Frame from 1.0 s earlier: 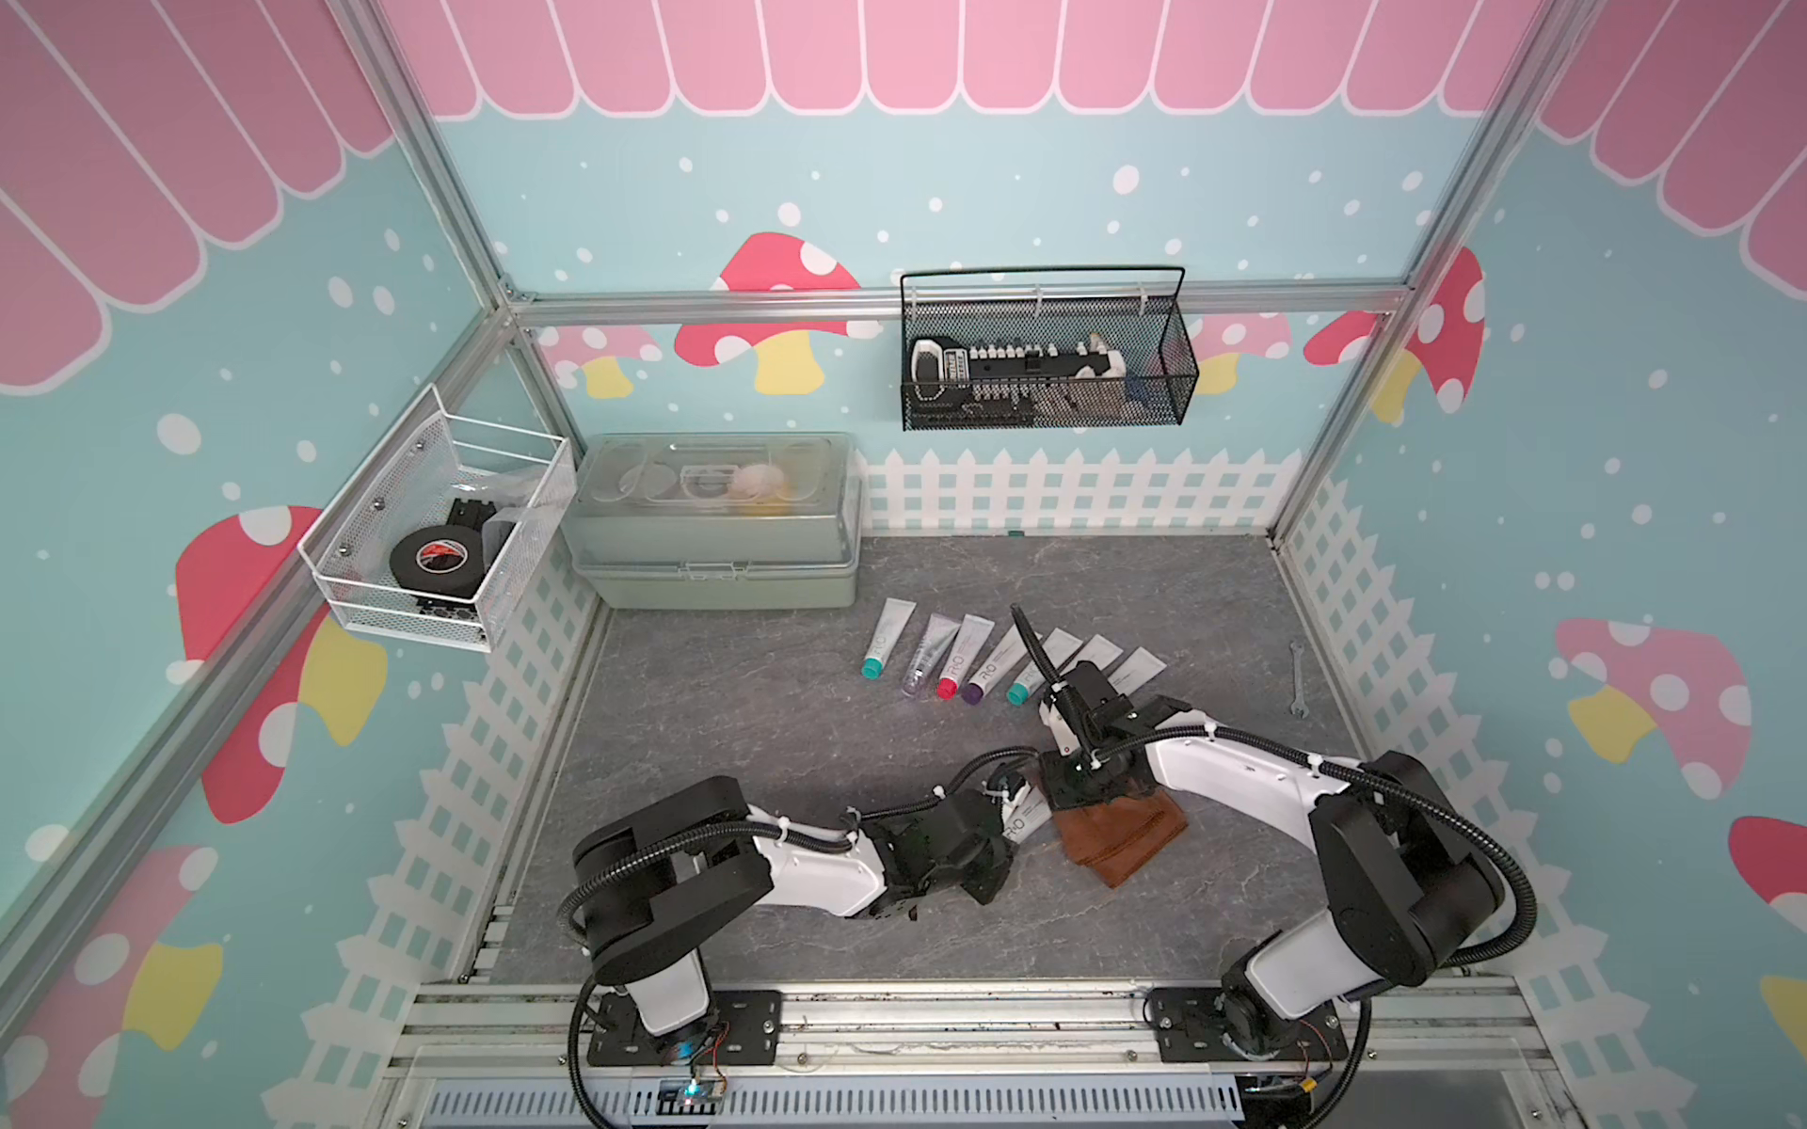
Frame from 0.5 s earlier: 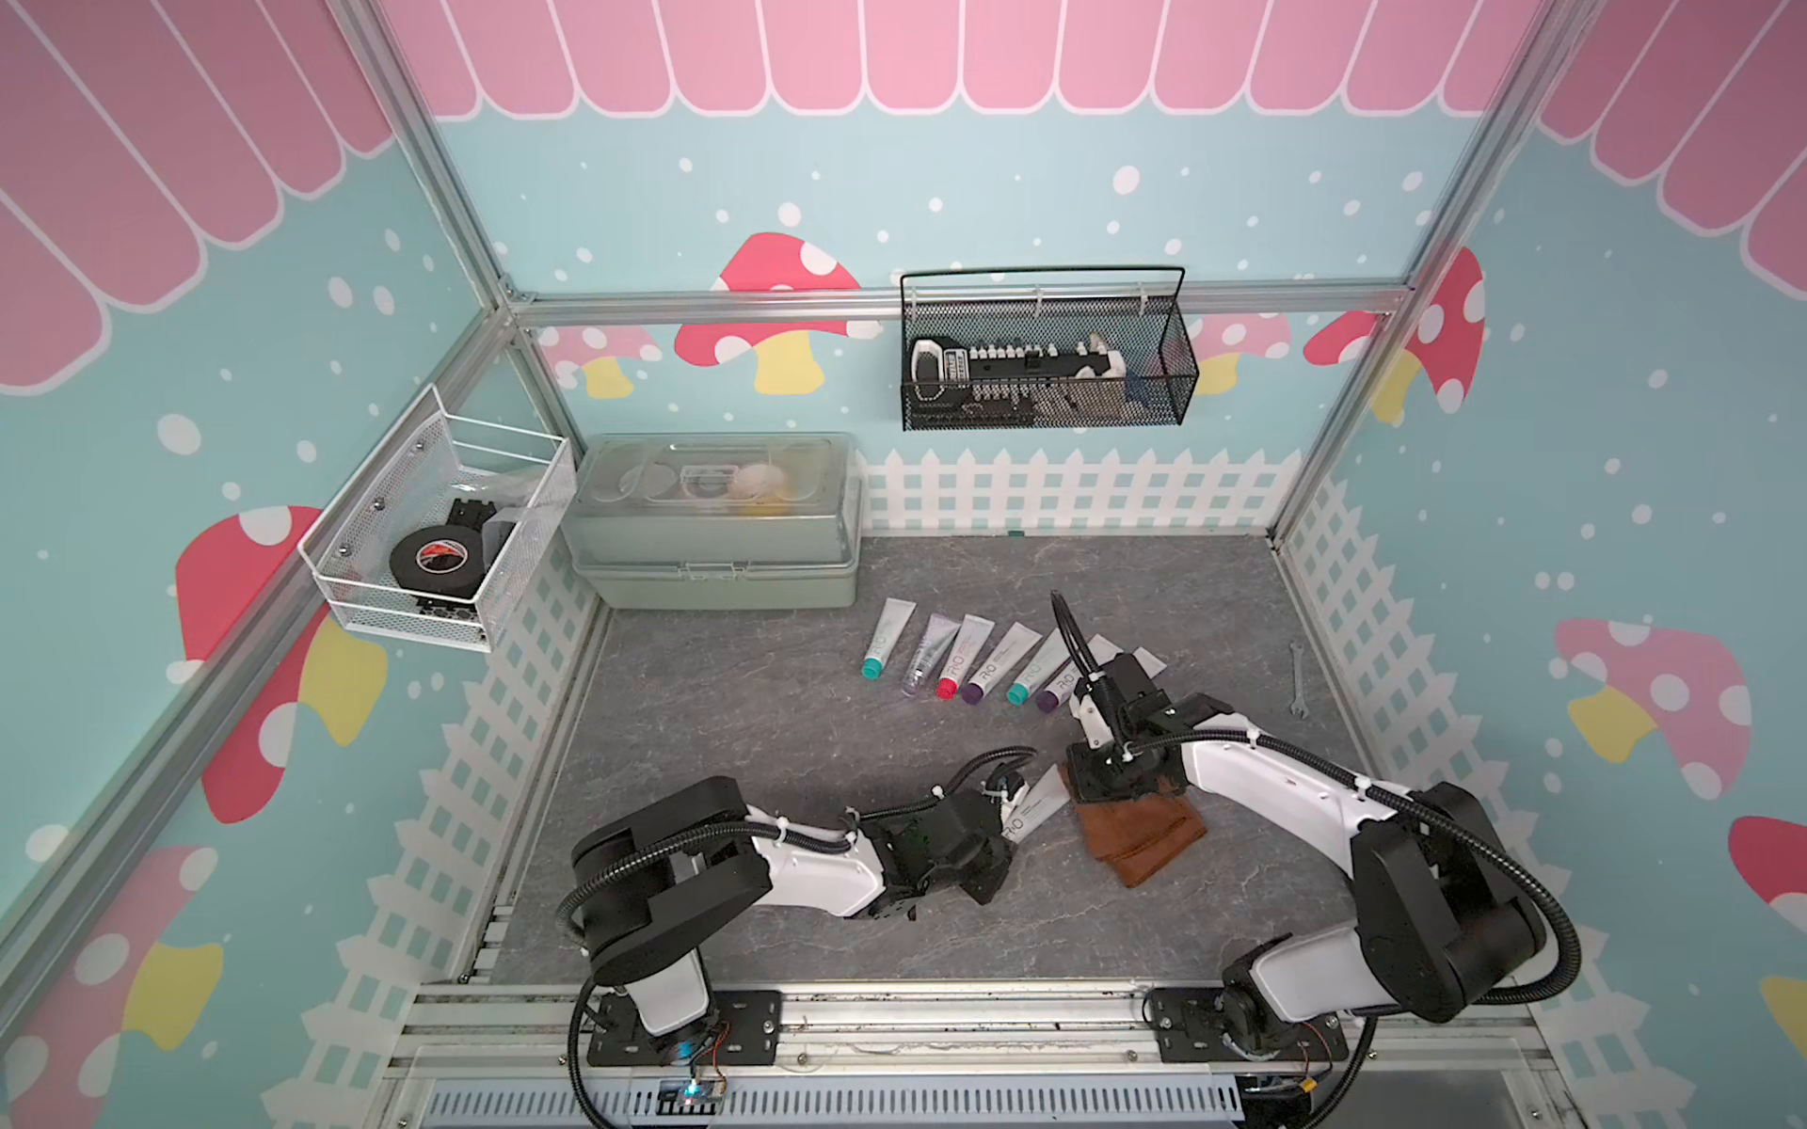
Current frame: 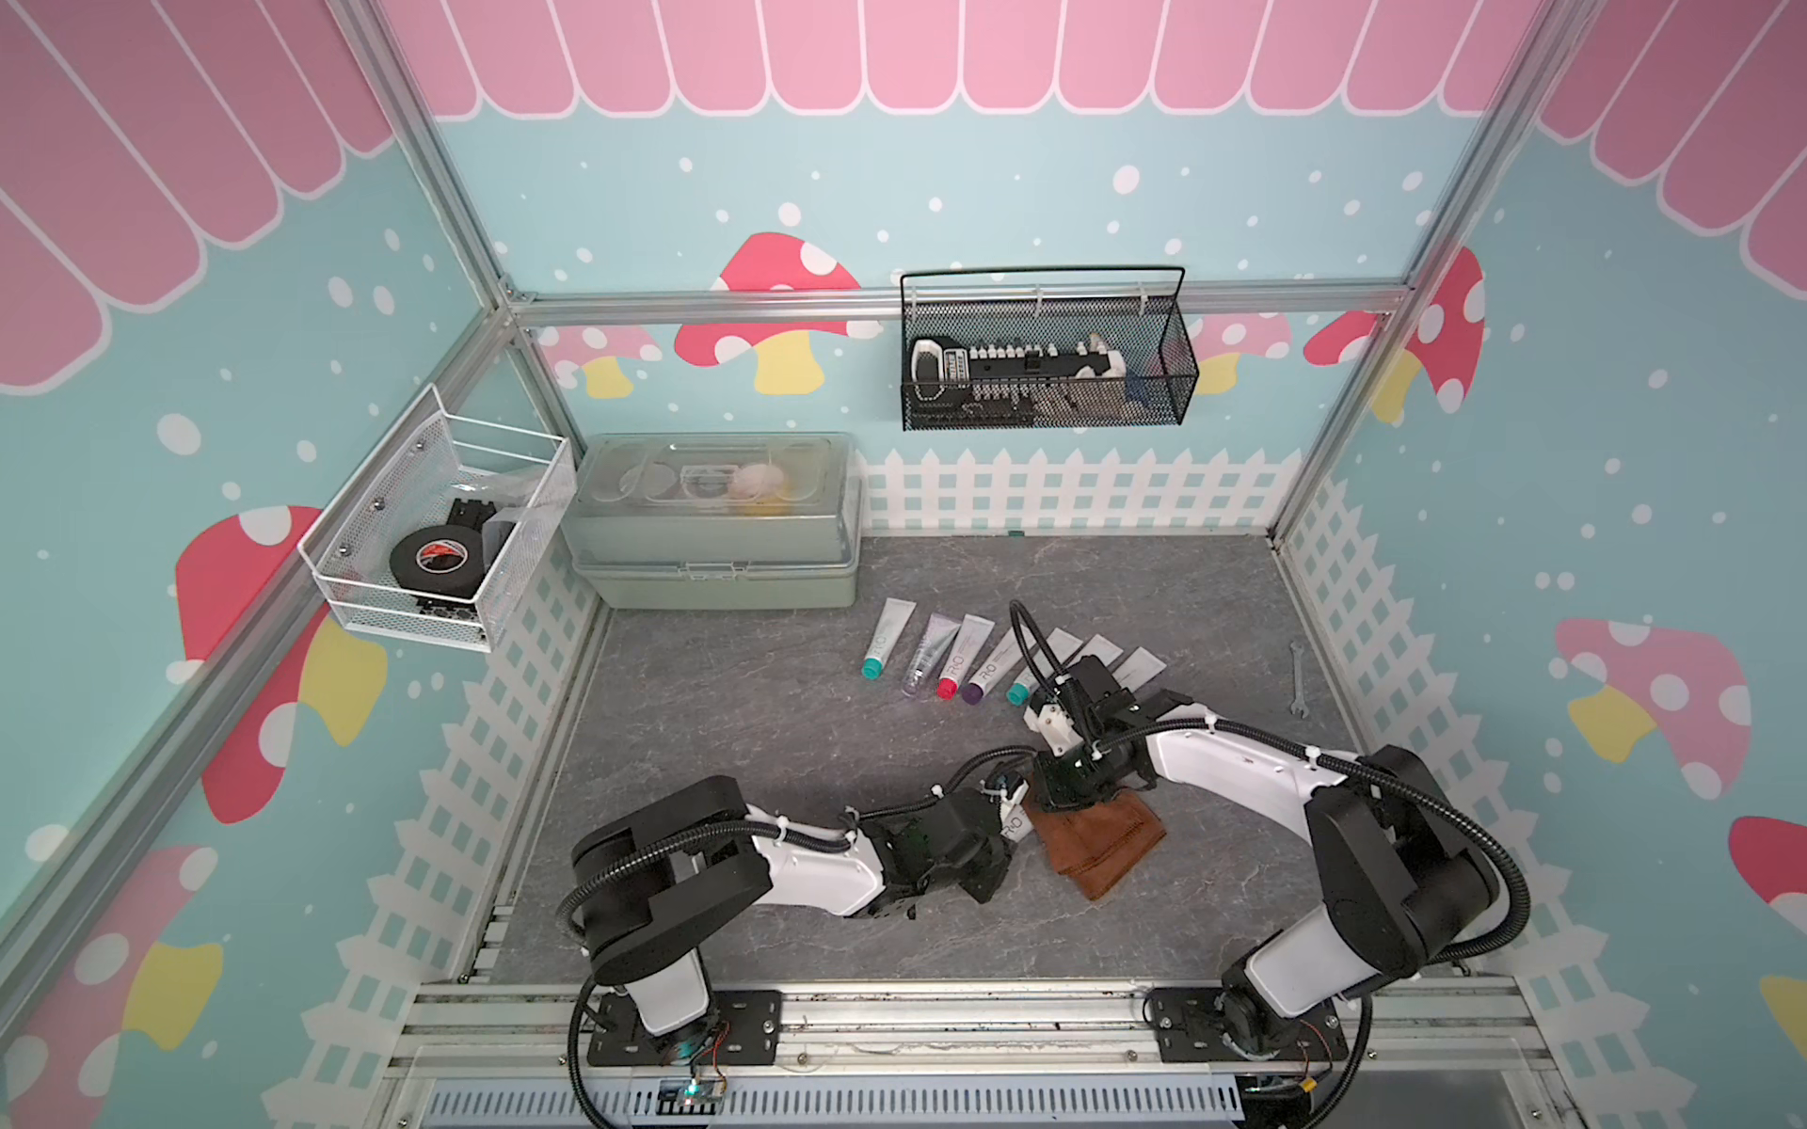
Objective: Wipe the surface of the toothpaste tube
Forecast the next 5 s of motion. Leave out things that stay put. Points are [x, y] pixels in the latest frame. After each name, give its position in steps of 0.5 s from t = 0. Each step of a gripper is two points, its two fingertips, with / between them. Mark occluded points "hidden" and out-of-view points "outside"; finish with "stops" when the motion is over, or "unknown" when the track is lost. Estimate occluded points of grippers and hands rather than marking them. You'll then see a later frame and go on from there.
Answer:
brown cloth: [1095, 838] [1132, 807] [1099, 821] [1118, 806] [1110, 813] [1104, 811] [1119, 810] [1093, 824] [1124, 804] [1106, 824] [1123, 826]
robot's right gripper: [1035, 802]/[1038, 802] [1076, 771]/[1080, 770] [1035, 788]/[1038, 787] [1056, 770]/[1059, 769] [1066, 776]/[1070, 776] [1042, 788]/[1045, 787] [1089, 771]/[1093, 771] [1035, 793]/[1038, 793] [1068, 771]/[1071, 771] [1056, 788]/[1060, 788] [1039, 788]/[1043, 788]

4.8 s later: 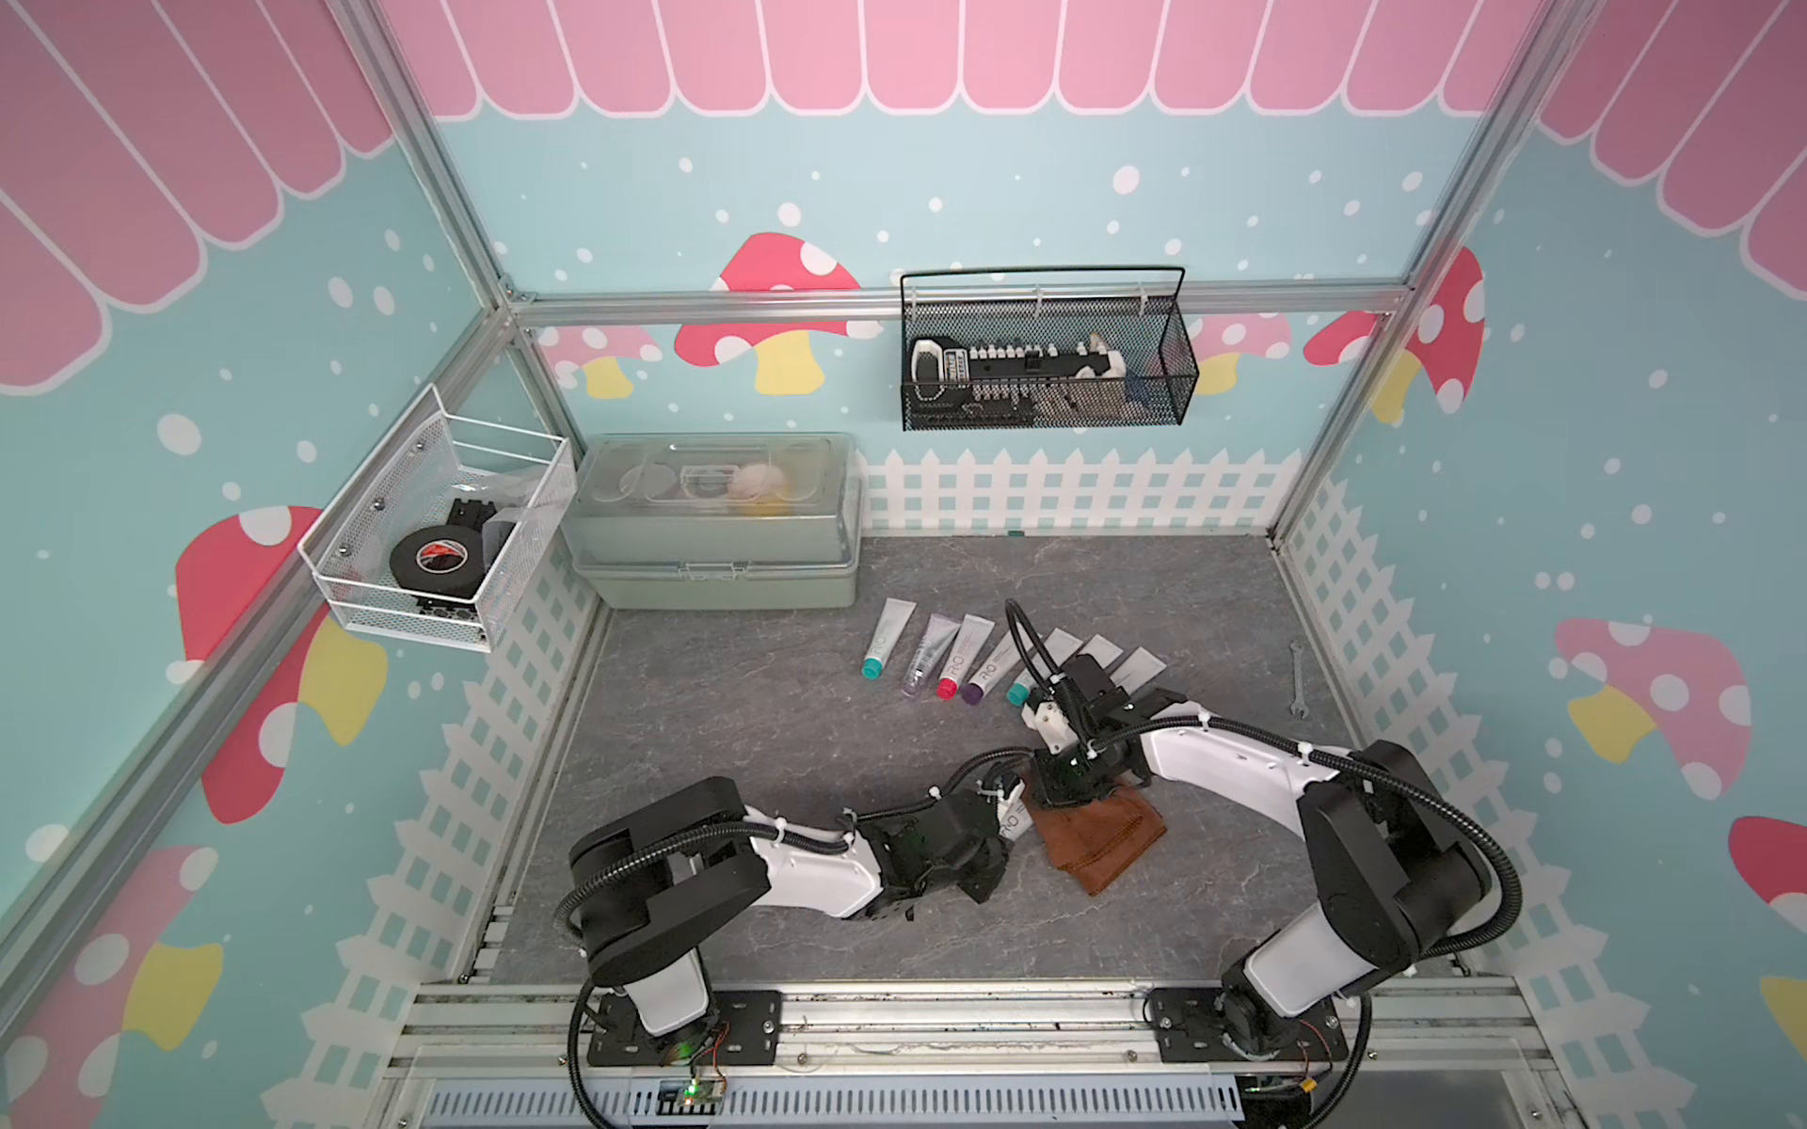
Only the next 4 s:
white toothpaste tube with dark cap: [1022, 813] [1019, 807] [985, 787] [921, 689] [857, 651] [841, 672] stops
brown cloth: [1095, 835] [1163, 813] [1194, 802] stops
robot's left gripper: [995, 836]/[1009, 847] [987, 834]/[1001, 845] [959, 814]/[974, 824] [926, 732]/[943, 738] [830, 667]/[847, 666] [829, 697]/[849, 694] [806, 696]/[869, 684] [712, 613]/[792, 614] [665, 693]/[739, 679]
robot's right gripper: [1032, 799]/[1036, 799] [1104, 772]/[1108, 772] [1122, 753]/[1160, 756] [1129, 735]/[1170, 739] [1123, 753]/[1164, 757] [1112, 754]/[1156, 757] [1099, 725]/[1170, 727] [1125, 702]/[1201, 687] [1176, 715]/[1251, 714]

